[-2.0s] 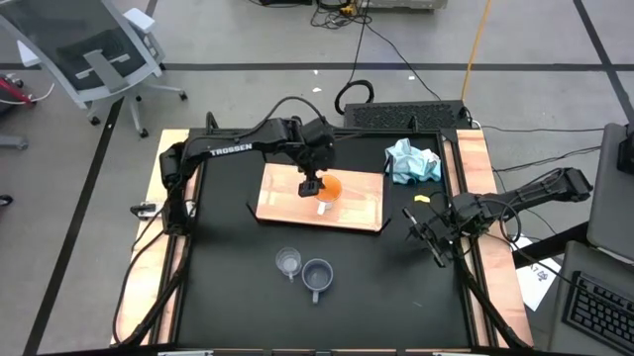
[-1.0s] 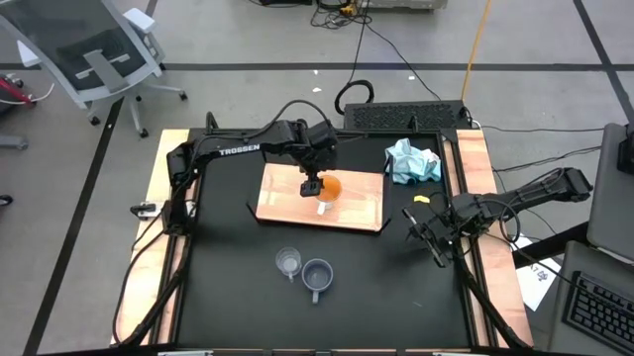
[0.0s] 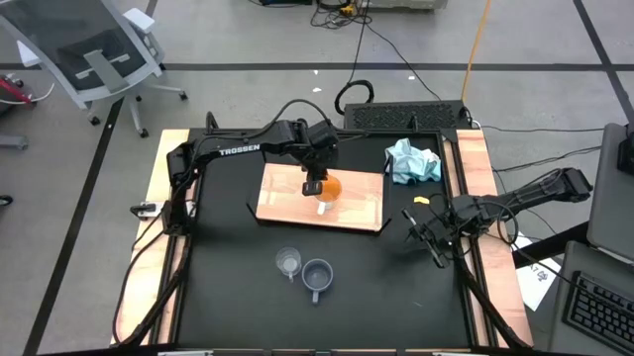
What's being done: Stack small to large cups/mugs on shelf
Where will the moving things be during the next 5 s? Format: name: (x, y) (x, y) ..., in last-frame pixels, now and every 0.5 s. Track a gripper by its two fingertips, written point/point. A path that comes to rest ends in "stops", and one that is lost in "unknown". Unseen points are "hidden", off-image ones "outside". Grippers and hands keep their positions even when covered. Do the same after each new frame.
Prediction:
glass mug with orange liquid: (328, 192) (323, 192) (318, 191) (312, 190) (306, 189) (295, 190) (285, 191) stops
left gripper: (324, 180)/(325, 176) (322, 180)/(323, 176) (316, 179)/(317, 175) (311, 178)/(312, 174) (304, 177)/(305, 173) (293, 178)/(294, 174) (283, 179)/(283, 175) stops

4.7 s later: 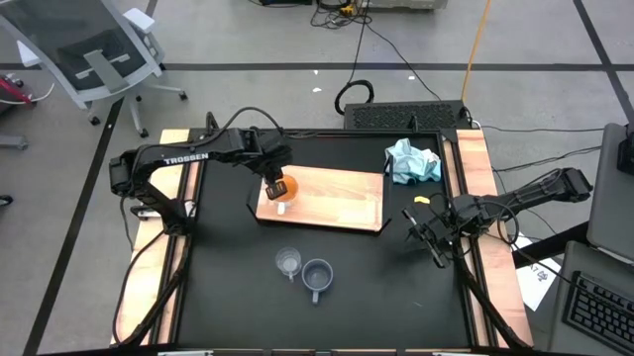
left gripper: (282, 181)/(281, 176) (282, 182)/(281, 175) (282, 182)/(280, 174) (270, 173)/(268, 162) (243, 170)/(242, 166) (239, 188)/(238, 184) (235, 192)/(234, 188) (244, 203)/(243, 200) (248, 211)/(247, 207) (249, 214)/(248, 211) (251, 217)/(250, 214)
right gripper: (405, 241)/(414, 254) (405, 241)/(414, 254) (405, 241)/(414, 254) (405, 241)/(414, 254) (405, 241)/(414, 254) (405, 241)/(414, 254) (405, 241)/(414, 254) (405, 241)/(414, 254) (406, 239)/(414, 252) (402, 235)/(409, 249) (388, 247)/(395, 258)

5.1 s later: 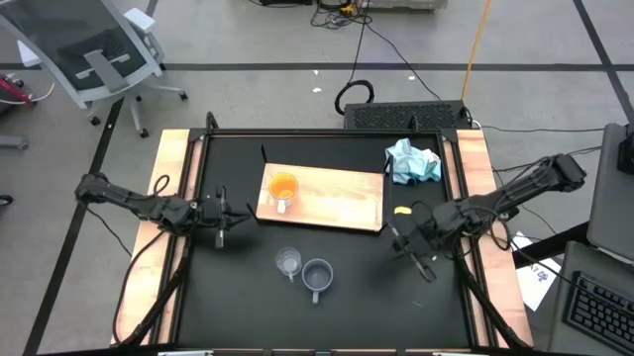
right gripper: (384, 250)/(391, 260) (340, 254)/(344, 261) (328, 253)/(334, 260) (320, 256)/(326, 264) (318, 261)/(324, 270) (320, 262)/(326, 272) (319, 262)/(326, 272) (321, 263)/(327, 271) (324, 264)/(327, 270) stops

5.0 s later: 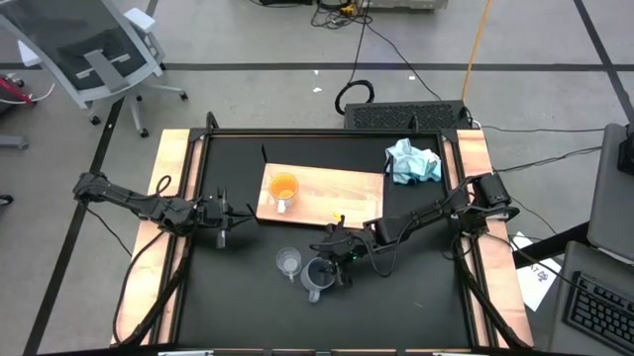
gray ceramic mug: (318, 277) (327, 280) (330, 277) (334, 274) (349, 262) (355, 258) (347, 240) (338, 226) (332, 218) (331, 211) (331, 208)
right gripper: (328, 265)/(326, 271) (333, 264)/(332, 269) (335, 259)/(334, 264) (337, 254)/(337, 259) (352, 241)/(353, 246) (360, 237)/(361, 242) (348, 219)/(349, 224) (339, 206)/(340, 211) (333, 200)/(334, 205) (333, 195)/(333, 200) (333, 193)/(333, 198)

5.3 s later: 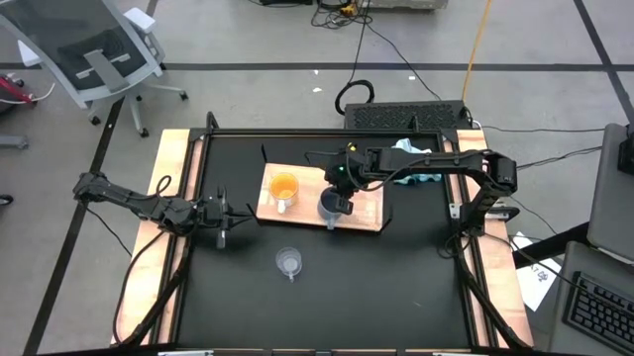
right gripper: (333, 192)/(333, 197) (332, 193)/(332, 198) (332, 193)/(332, 198) (329, 193)/(329, 198) (326, 194)/(326, 199) (329, 193)/(329, 198) (331, 193)/(331, 200) (332, 193)/(332, 203) (332, 189)/(333, 201) (340, 188)/(343, 201) (359, 194)/(362, 203)

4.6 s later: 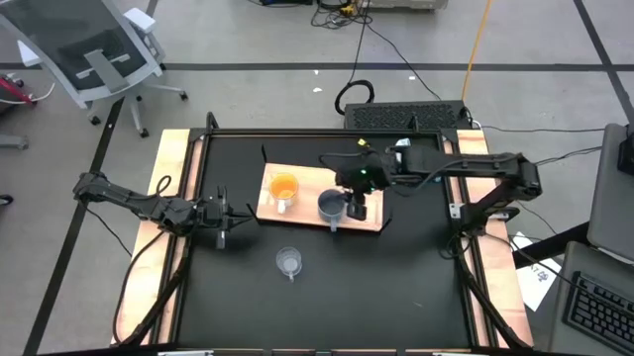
left gripper: (254, 219)/(253, 216) (254, 219)/(253, 216) (254, 219)/(253, 216) (253, 218)/(252, 215) (251, 220)/(251, 217) (248, 227)/(248, 224) (247, 231)/(247, 228) (247, 232)/(247, 228) (242, 240)/(244, 233) (243, 249)/(248, 237) (245, 258)/(254, 239)
right gripper: (343, 189)/(346, 202) (363, 196)/(366, 204) (383, 199)/(385, 204) (398, 200)/(399, 203) (401, 204)/(402, 207) (399, 213)/(400, 215) (398, 218)/(399, 221) stops

